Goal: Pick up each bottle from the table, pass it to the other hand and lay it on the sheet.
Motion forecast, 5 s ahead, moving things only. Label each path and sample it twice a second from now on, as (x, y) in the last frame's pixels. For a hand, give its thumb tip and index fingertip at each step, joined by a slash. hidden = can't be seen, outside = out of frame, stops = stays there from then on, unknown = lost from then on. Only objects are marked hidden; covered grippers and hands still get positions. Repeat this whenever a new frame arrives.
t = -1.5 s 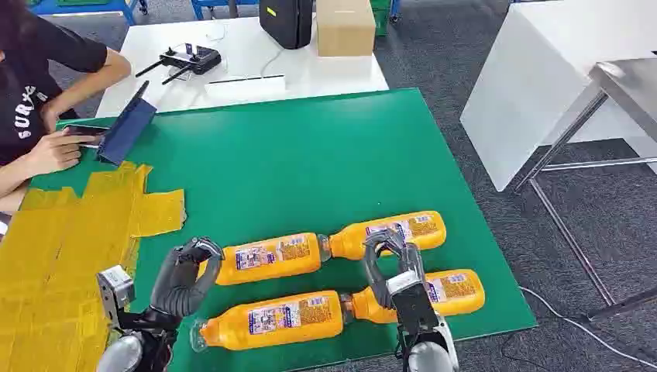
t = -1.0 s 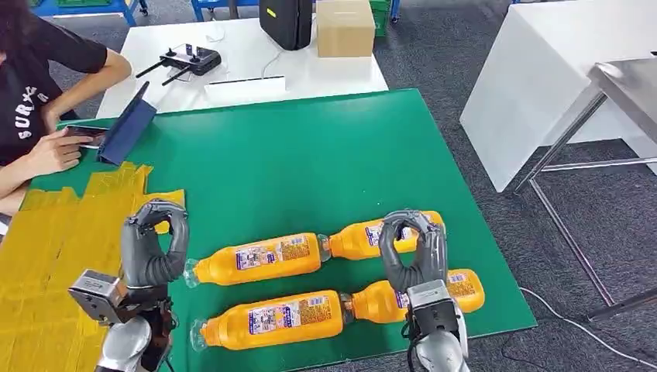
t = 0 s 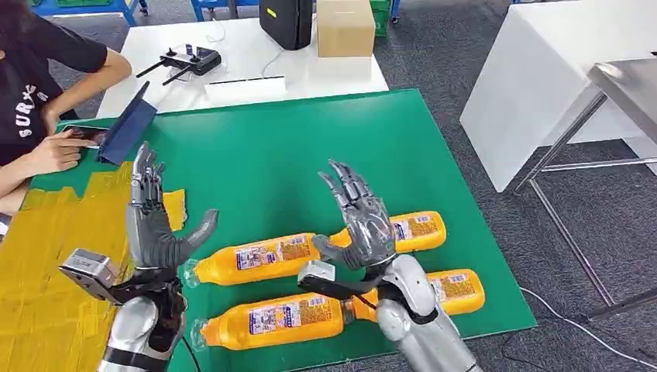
left robot hand: (215, 211)/(147, 143) (230, 203)/(169, 136) (245, 195)/(191, 128) (244, 198)/(198, 132) (186, 190)/(120, 132) (190, 193)/(122, 132) (194, 194)/(128, 134) (198, 193)/(133, 133) (202, 192)/(138, 133) (205, 192)/(141, 131) (211, 195)/(144, 127)
right robot hand: (315, 239)/(319, 173) (291, 261)/(279, 200) (267, 283)/(239, 227) (287, 277)/(262, 225) (306, 274)/(287, 223) (308, 274)/(290, 222) (304, 274)/(286, 223) (297, 275)/(275, 230) (290, 275)/(263, 236) (288, 274)/(262, 237) (292, 268)/(276, 228)

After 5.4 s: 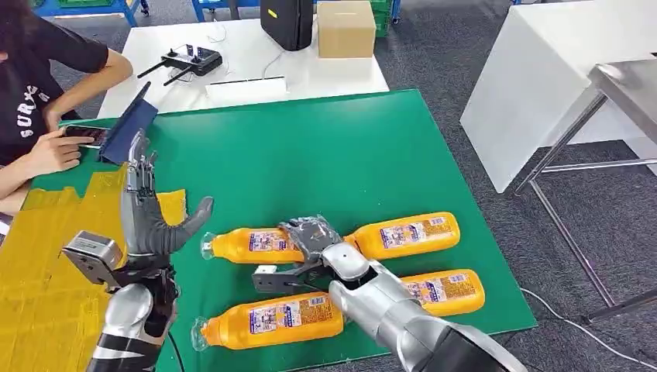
orange detergent bottle: (270, 246) (264, 203) (277, 180) (294, 164) (283, 174) (272, 183) (239, 215) (239, 218) (240, 218) (225, 212) (186, 195)
left robot hand: (209, 198)/(141, 129) (208, 206)/(140, 138) (215, 214)/(155, 142) (245, 242)/(229, 155) (251, 240)/(230, 163) (258, 239)/(232, 171) (249, 227)/(236, 153) (240, 221)/(228, 152) (241, 221)/(228, 168) (230, 213)/(212, 171) (202, 193)/(171, 156)
right robot hand: (296, 265)/(279, 225) (294, 237)/(291, 190) (296, 218)/(307, 171) (299, 210)/(321, 163) (291, 219)/(312, 171) (283, 228)/(303, 178) (261, 255)/(270, 201) (260, 259)/(268, 207) (260, 261)/(268, 208) (263, 260)/(276, 203) (272, 255)/(297, 187)

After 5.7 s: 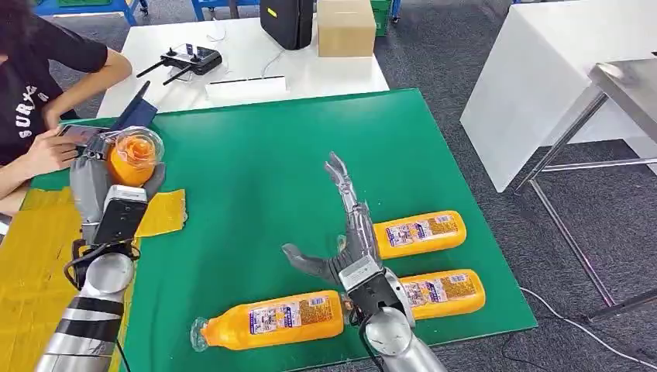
orange detergent bottle: (131, 171) (130, 171) (129, 171) (106, 248) (108, 251) (111, 248) (114, 242) (116, 240) (117, 252) (119, 246) (119, 247)
left robot hand: (162, 165)/(115, 134) (160, 165)/(113, 134) (159, 165)/(111, 134) (154, 253)/(159, 217) (157, 256)/(161, 223) (163, 249)/(160, 216) (170, 236)/(156, 201) (180, 224)/(152, 187) (193, 220)/(148, 173) (194, 217)/(146, 164) (192, 210)/(142, 159)
right robot hand: (284, 248)/(326, 164) (287, 248)/(330, 163) (287, 248)/(330, 163) (308, 264)/(349, 179) (311, 265)/(350, 181) (310, 267)/(349, 182) (308, 268)/(346, 183) (306, 269)/(343, 185) (301, 279)/(329, 197) (283, 311)/(276, 234) (280, 332)/(250, 266)

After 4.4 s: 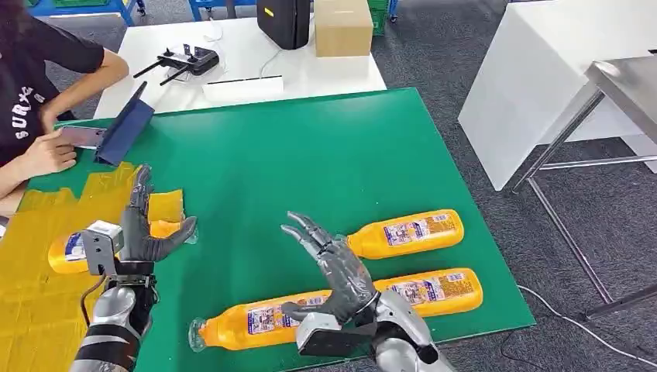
orange detergent bottle: (272, 321) (272, 321) (271, 318) (269, 311) (267, 307) (266, 300) (264, 286) (264, 281) (265, 275) (263, 260) (257, 253)
left robot hand: (194, 218)/(147, 165) (193, 211)/(143, 160) (191, 207)/(141, 158) (192, 207)/(142, 161) (192, 208)/(143, 162) (192, 208)/(143, 163) (193, 210)/(145, 165) (187, 203)/(133, 159) (187, 204)/(132, 158) stops
right robot hand: (283, 307)/(281, 227) (280, 328)/(256, 259) (285, 334)/(250, 275) (298, 327)/(264, 275) (304, 324)/(271, 276) (304, 316)/(273, 272) (303, 300)/(276, 259) (302, 295)/(278, 255) (302, 294)/(281, 252) (297, 285)/(285, 235) (287, 282)/(284, 224)
human hand on the left: (61, 132)/(73, 145) (58, 129)/(79, 139) (60, 128)/(83, 138) (55, 125)/(80, 133) (54, 125)/(81, 134) (58, 127)/(84, 137) (63, 129)/(87, 140) (66, 132)/(91, 140) (70, 133)/(97, 144) (50, 127)/(71, 139) (35, 120)/(53, 135)

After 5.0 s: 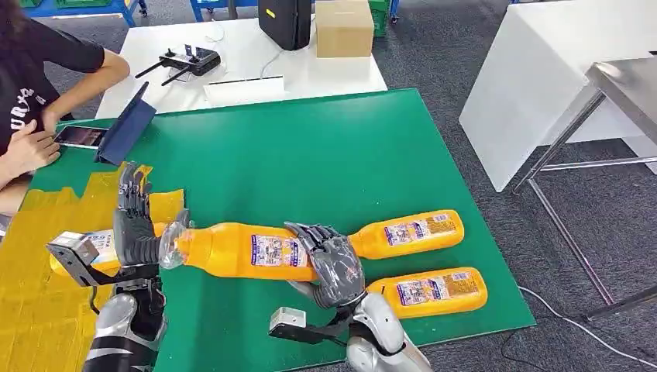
orange detergent bottle: (119, 248) (119, 248) (115, 250) (29, 196) (28, 150) stops
orange detergent bottle: (257, 253) (260, 252) (275, 228) (274, 228) (238, 254) (225, 263) (227, 263) (228, 262) (221, 256) (208, 246) (190, 231)
left robot hand: (187, 210)/(133, 162) (208, 263)/(192, 173) (247, 284)/(220, 219) (246, 284)/(219, 217) (239, 284)/(238, 196) (239, 288)/(238, 202) (240, 287)/(234, 211) (242, 285)/(230, 220) (237, 277)/(220, 219) (229, 264)/(208, 211) (211, 249)/(193, 200)
right robot hand: (287, 282)/(284, 224) (289, 283)/(289, 223) (297, 266)/(307, 206) (294, 266)/(304, 206) (269, 289)/(272, 229) (258, 298)/(258, 239) (258, 298)/(258, 239) (257, 298)/(257, 239) (265, 292)/(275, 231) (280, 283)/(307, 218) (306, 273)/(349, 205)
human hand on the left: (35, 120)/(53, 135) (39, 137)/(66, 142) (84, 233)/(88, 270) (35, 208)/(54, 227) (36, 170)/(56, 186) (26, 151)/(40, 168) (41, 144)/(57, 155) (56, 137)/(75, 143) (64, 133)/(86, 138) (69, 131)/(92, 138) (73, 129)/(97, 139)
human hand on the right: (54, 120)/(50, 136) (54, 120)/(48, 139) (54, 120)/(48, 139) (54, 120)/(48, 139) (54, 120)/(48, 139) (52, 119)/(45, 136) (47, 116)/(36, 130) (41, 112)/(28, 125) (39, 111)/(25, 123) (40, 110)/(26, 124) (41, 111)/(33, 126)

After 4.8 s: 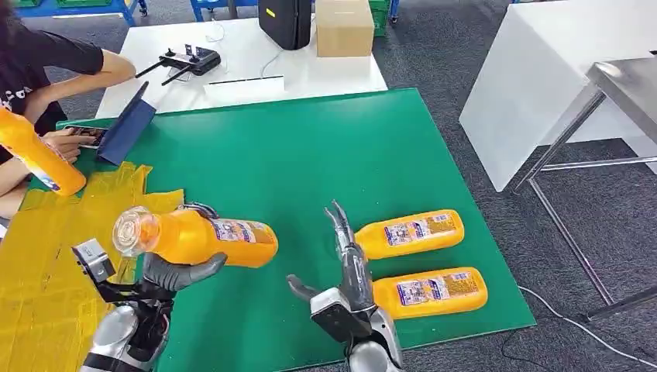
orange detergent bottle: (200, 239) (174, 218) (156, 233) (130, 238) (120, 234) (125, 232) stops
left robot hand: (224, 256)/(200, 206) (191, 238)/(183, 192) (176, 246)/(173, 208) (154, 247)/(152, 209) (150, 241)/(140, 202) (172, 234)/(153, 194) (190, 233)/(159, 182) (202, 248)/(162, 180) (208, 254)/(171, 179) (215, 250)/(180, 175) (225, 244)/(194, 171)
right robot hand: (288, 277)/(325, 210) (332, 265)/(385, 198) (342, 261)/(399, 192) (346, 256)/(404, 187) (345, 254)/(404, 184) (344, 253)/(404, 184) (347, 254)/(408, 186) (353, 259)/(393, 191) (378, 253)/(389, 188) (398, 245)/(393, 185) (402, 238)/(396, 185)
human hand on the right: (40, 110)/(27, 124) (43, 113)/(43, 129) (43, 113)/(46, 131) (43, 113)/(47, 132) (43, 113)/(47, 132) (43, 113)/(45, 132) (43, 113)/(44, 132) (43, 113)/(43, 132) (43, 113)/(42, 132) (43, 113)/(40, 131) (42, 113)/(37, 129)

